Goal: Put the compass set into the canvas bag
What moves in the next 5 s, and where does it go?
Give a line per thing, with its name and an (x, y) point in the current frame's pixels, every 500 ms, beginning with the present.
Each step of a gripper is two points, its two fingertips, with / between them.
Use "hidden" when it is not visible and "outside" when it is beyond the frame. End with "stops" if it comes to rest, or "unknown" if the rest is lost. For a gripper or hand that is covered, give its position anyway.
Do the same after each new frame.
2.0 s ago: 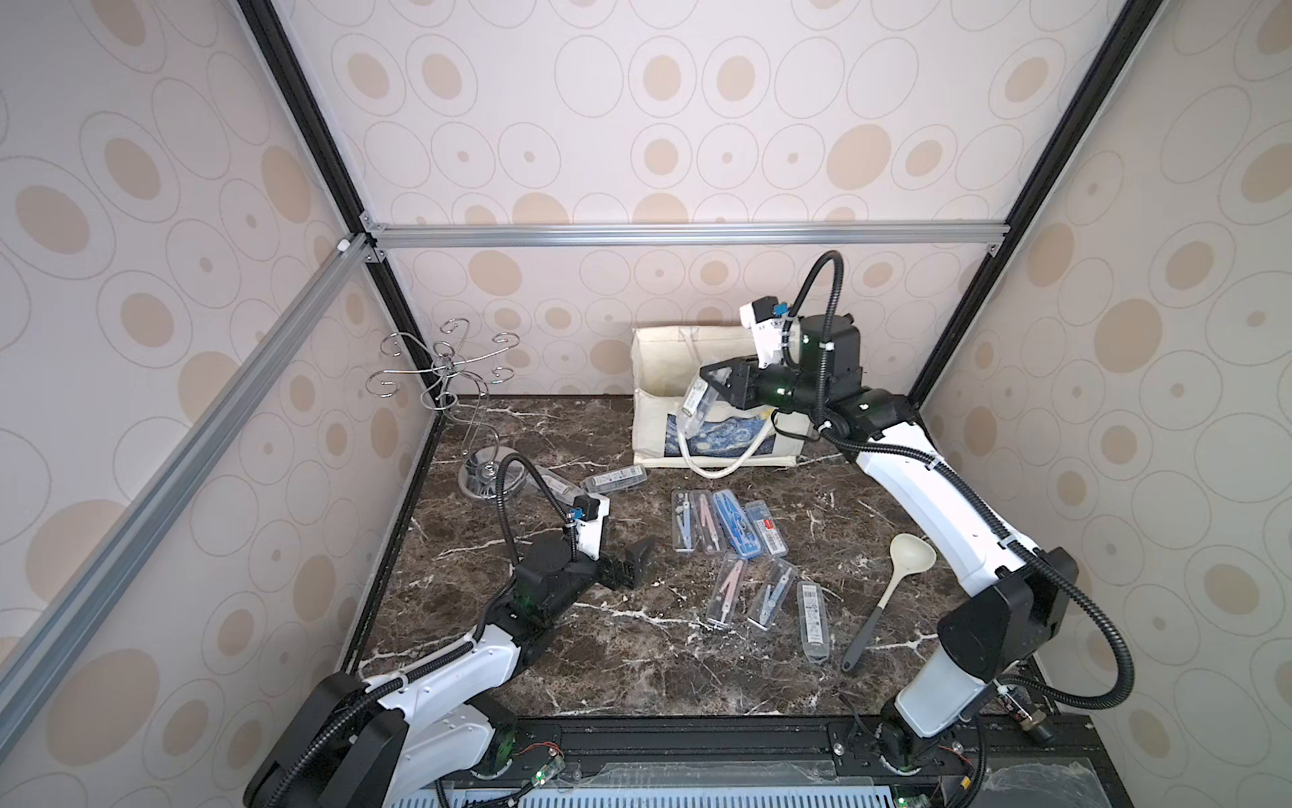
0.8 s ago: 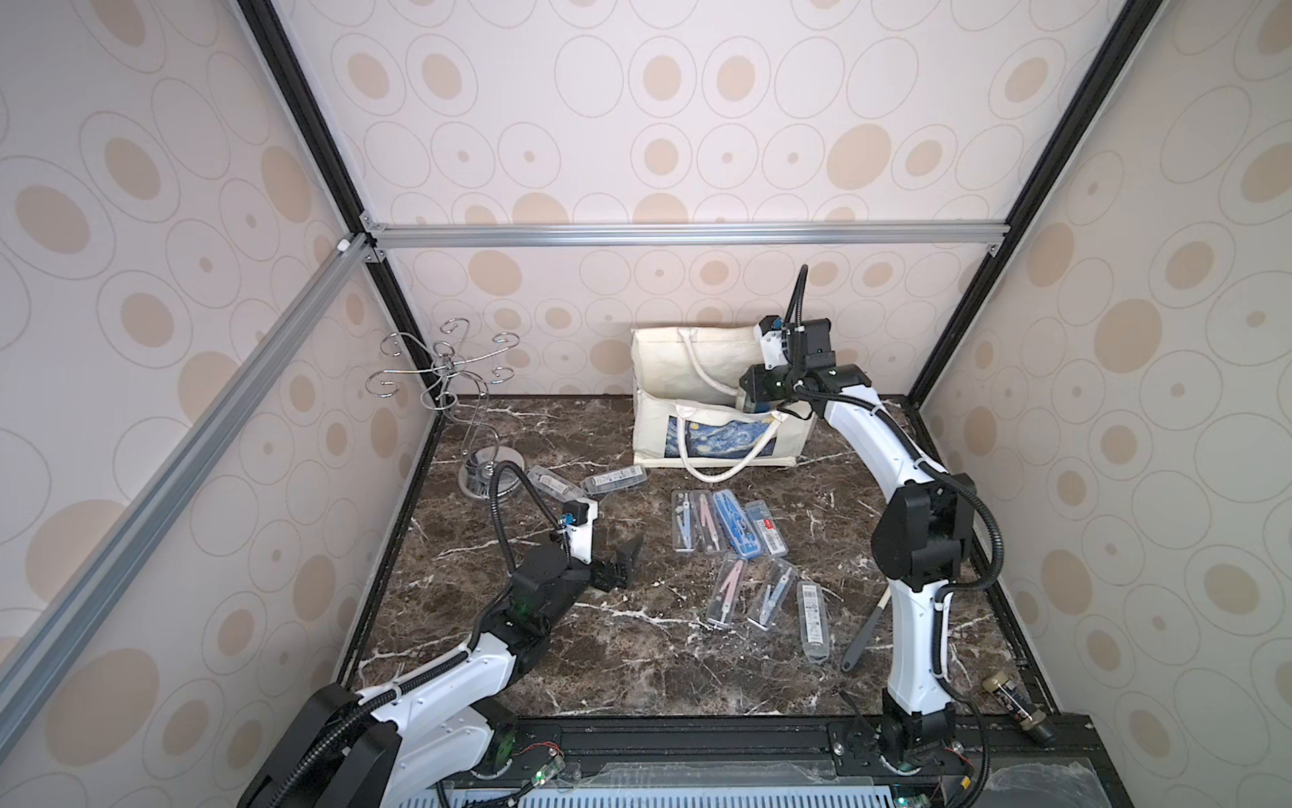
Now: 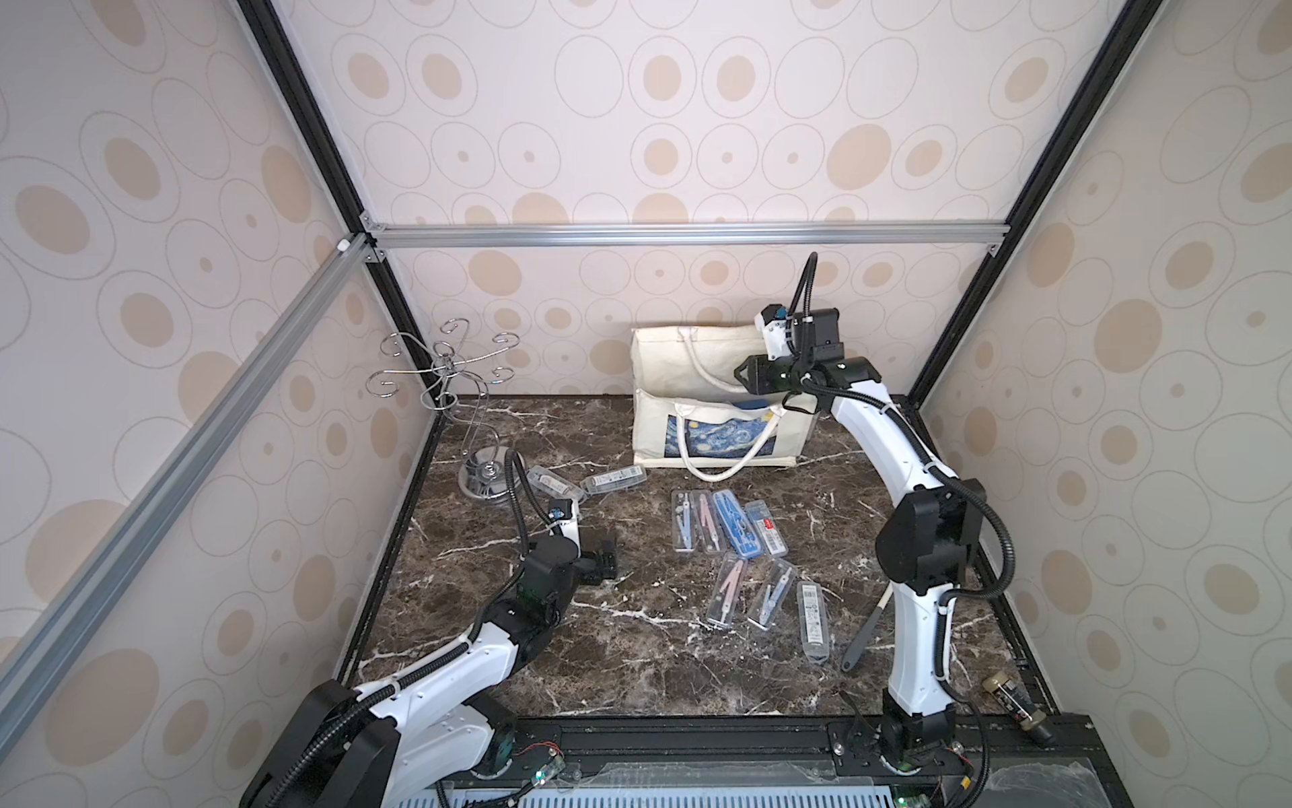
pink compass case: (725, 592) (725, 592) (725, 592) (725, 592) (725, 592) (724, 584) (723, 572) (724, 559) (727, 551) (726, 545) (721, 533)
robot's left gripper: (567, 534)/(615, 533) (594, 533)/(638, 537) (664, 544)/(707, 559) (706, 570)/(746, 594) (705, 588)/(738, 611) (714, 592)/(735, 606) (703, 585)/(722, 597) (706, 558)/(727, 570) (713, 548)/(733, 559) (714, 542)/(735, 552) (699, 530)/(746, 553)
robot's right gripper: (735, 372)/(749, 370) (767, 370)/(786, 366) (814, 461)/(842, 460) (812, 471)/(840, 471) (807, 472)/(834, 473) (807, 475)/(833, 476) (803, 477)/(829, 478) (766, 496)/(786, 496) (738, 507)/(755, 509) (723, 514)/(728, 514) (721, 510)/(725, 511)

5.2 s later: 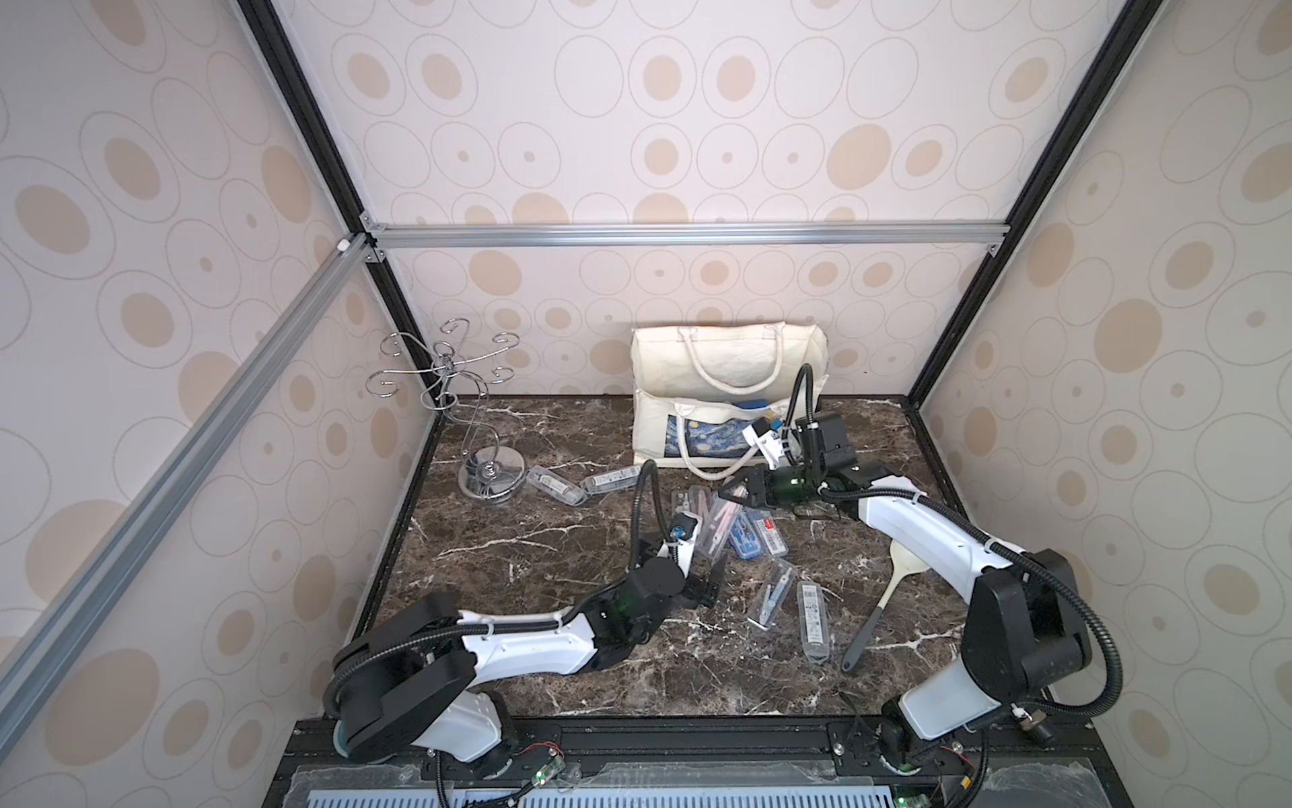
pink compass case: (719, 527) (717, 443) (729, 356) hidden hidden hidden hidden hidden hidden hidden hidden
robot's left gripper: (676, 534)/(724, 555) (636, 532)/(687, 546) (620, 536)/(671, 548) (604, 537)/(656, 543) (595, 542)/(647, 541) (565, 552)/(614, 538) (542, 529)/(585, 505) (544, 507)/(582, 482) (548, 503)/(581, 476) (551, 499)/(575, 477) (557, 499)/(572, 486)
robot's right gripper: (720, 493)/(724, 493) (720, 406)/(724, 406) (737, 323)/(743, 322) (749, 366)/(756, 365) (755, 370)/(764, 370) (748, 365)/(763, 364) (748, 337)/(772, 334) (763, 412)/(786, 409) (765, 449)/(785, 444) stops

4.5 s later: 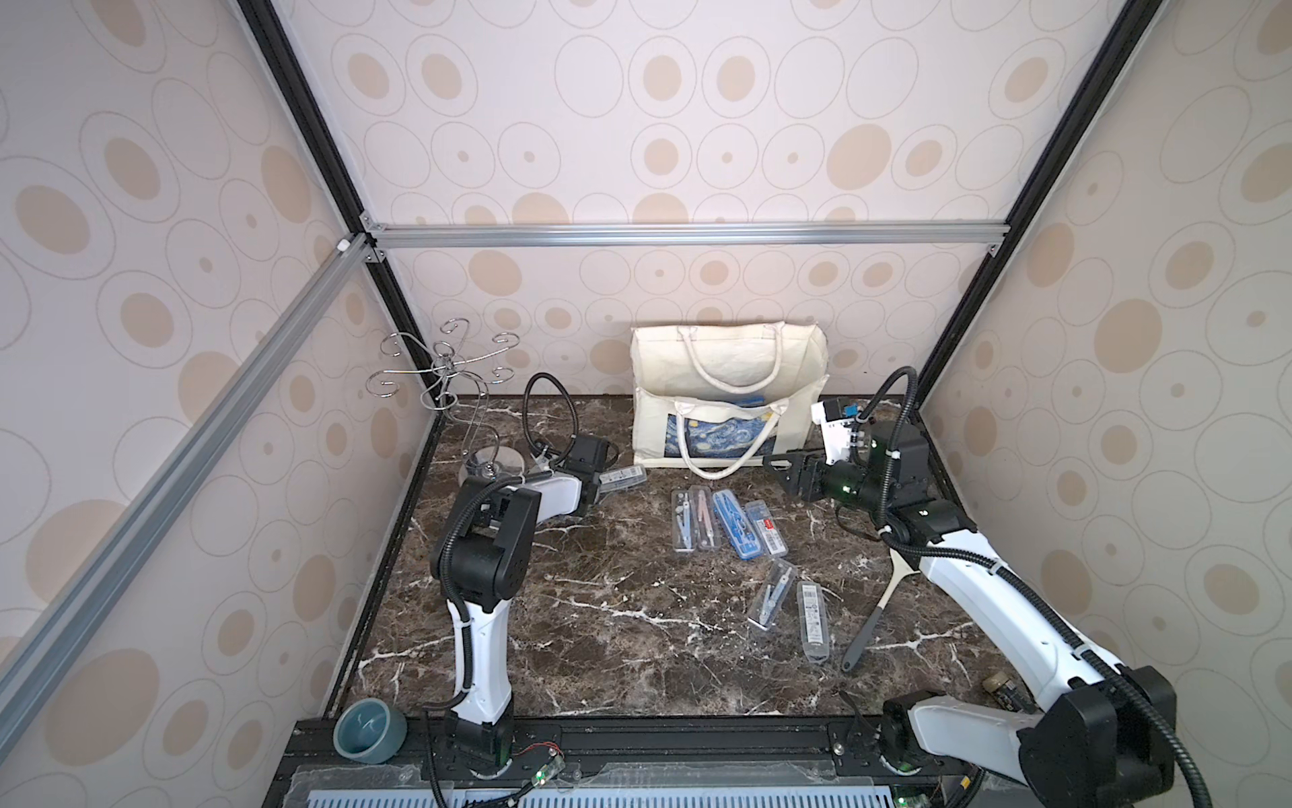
clear grey compass case: (555, 485) hidden hidden hidden hidden hidden hidden hidden hidden (678, 502) (682, 507)
robot's left gripper: (551, 499)/(575, 477) (557, 499)/(572, 486) (562, 510)/(577, 498) (572, 503)/(598, 491) (566, 512)/(599, 498) (559, 513)/(584, 500) (566, 509)/(583, 500) (575, 524)/(594, 517) (637, 507)/(655, 509) (673, 516)/(689, 523) (677, 520)/(693, 528)
robot's right gripper: (764, 459)/(785, 455) (766, 459)/(787, 454) (765, 458)/(784, 453) (734, 474)/(753, 468) (729, 476)/(748, 469) (731, 475)/(750, 468) (730, 473)/(749, 466) (722, 480)/(741, 473) (709, 483)/(727, 479) (695, 481)/(713, 481) (682, 486)/(695, 487)

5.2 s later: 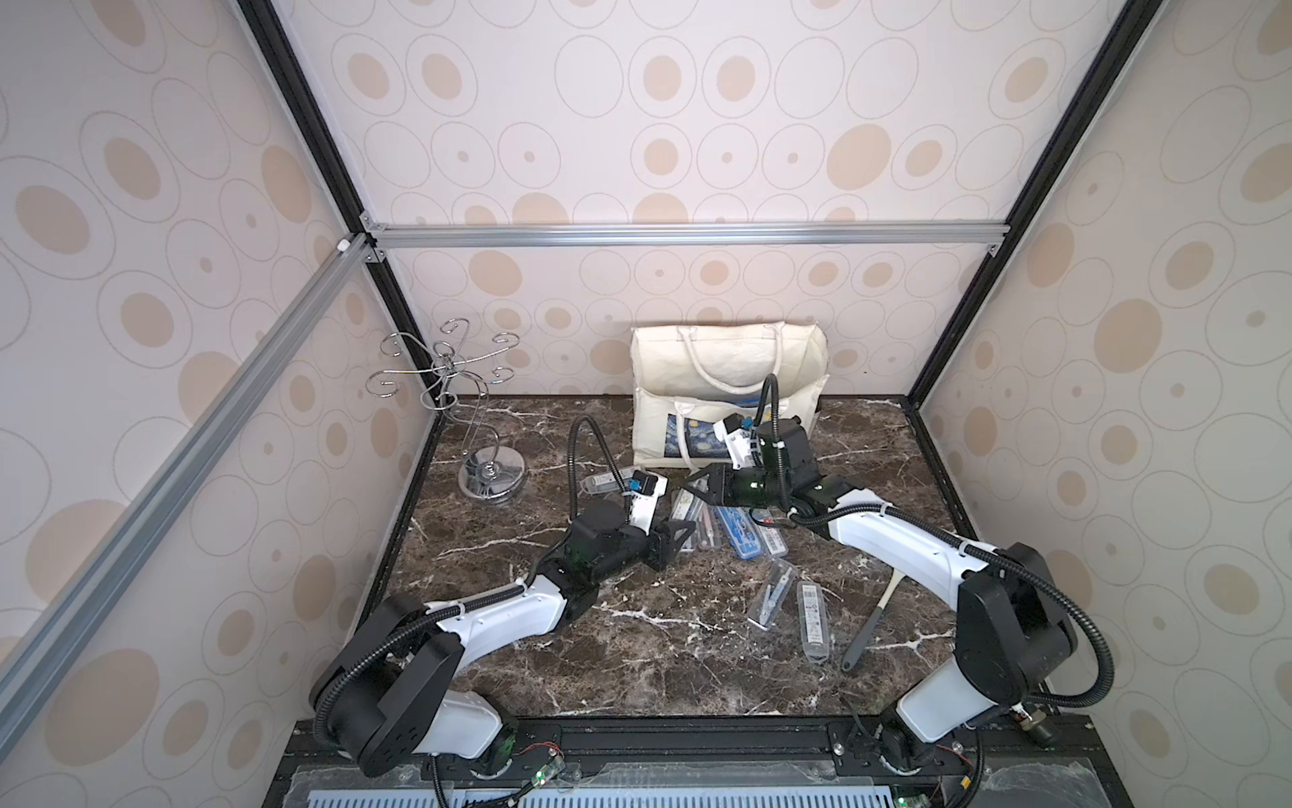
clear grey compass case: (682, 507) (684, 507) (709, 439) (737, 361) hidden hidden hidden hidden hidden hidden hidden
robot's left gripper: (679, 518)/(694, 526) (669, 514)/(706, 533) (661, 524)/(697, 546) (659, 529)/(695, 548) (648, 526)/(689, 534) (637, 522)/(682, 521) (595, 490)/(640, 498) (597, 452)/(631, 478) (598, 466)/(623, 492) (601, 484)/(617, 499) (588, 505)/(601, 517)
robot's right gripper: (684, 484)/(691, 485) (683, 486)/(688, 486) (681, 430)/(686, 429) (729, 320)/(735, 319) (729, 375)/(736, 374) (737, 380)/(746, 378) (731, 374)/(753, 369) (757, 362)/(781, 352) (781, 421)/(805, 409) (787, 431)/(812, 421) (785, 430)/(809, 422)

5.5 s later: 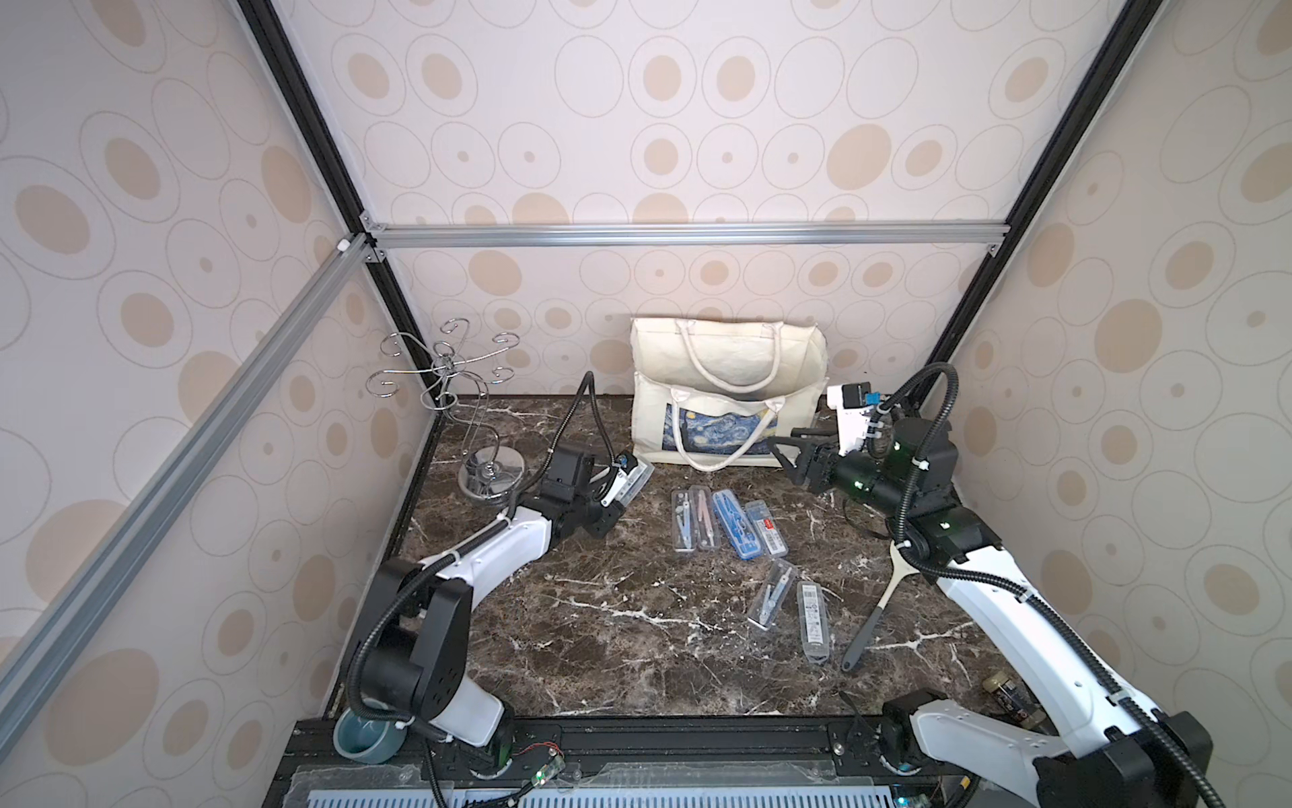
clear grey compass case: (628, 487) (678, 493) (683, 493) (684, 495) (684, 481) (717, 405) hidden hidden hidden hidden hidden
robot's left gripper: (610, 497)/(625, 510) (666, 504)/(680, 521) (675, 501)/(689, 518) (675, 502)/(689, 518) (661, 490)/(696, 526) (654, 510)/(690, 538) (648, 517)/(686, 534) (638, 522)/(678, 533) (627, 523)/(669, 532) (627, 530)/(673, 536) (647, 534)/(693, 542)
robot's right gripper: (769, 440)/(790, 433) (723, 464)/(741, 460) (697, 471)/(712, 470) (690, 471)/(696, 472) (689, 464)/(694, 464) (716, 384)/(722, 382) (758, 338)/(765, 337) (756, 375)/(765, 374) (753, 366)/(772, 363) (765, 344)/(787, 340) (796, 403)/(823, 400)

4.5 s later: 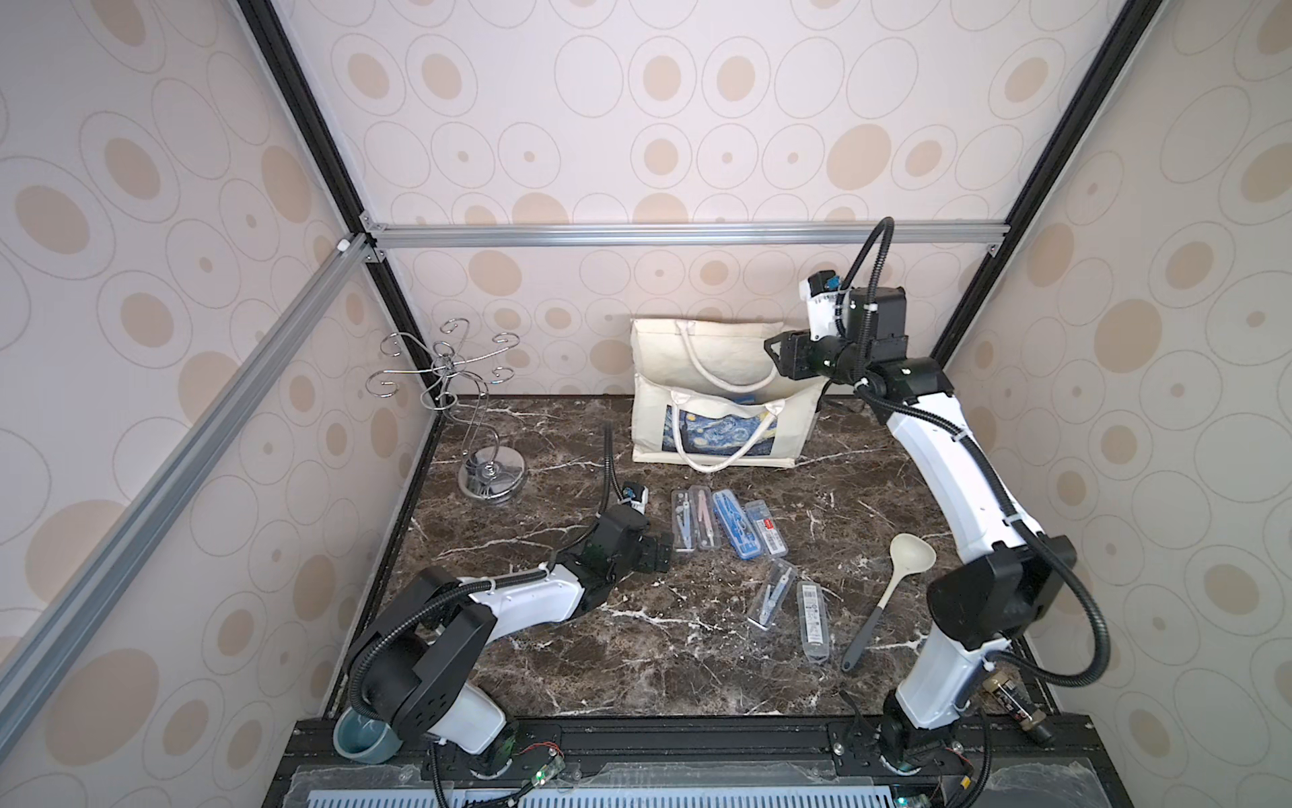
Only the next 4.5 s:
clear bluish compass case: (682, 521) hidden hidden hidden hidden hidden (692, 511) (726, 497) stops
robot's left gripper: (627, 530)/(672, 536) (647, 534)/(693, 542) (650, 538)/(695, 546) (662, 532)/(701, 539) (671, 536)/(693, 539) (659, 545)/(680, 548) (673, 533)/(693, 539) (711, 516)/(730, 528) (722, 514)/(740, 526) (712, 506)/(754, 533)
robot's right gripper: (765, 344)/(787, 340) (796, 403)/(823, 400) (801, 443)/(829, 441) (799, 453)/(827, 453) (802, 451)/(829, 452) (797, 450)/(823, 451) (776, 468)/(799, 469) (741, 480)/(760, 482) (736, 479)/(744, 481) (733, 479)/(737, 480)

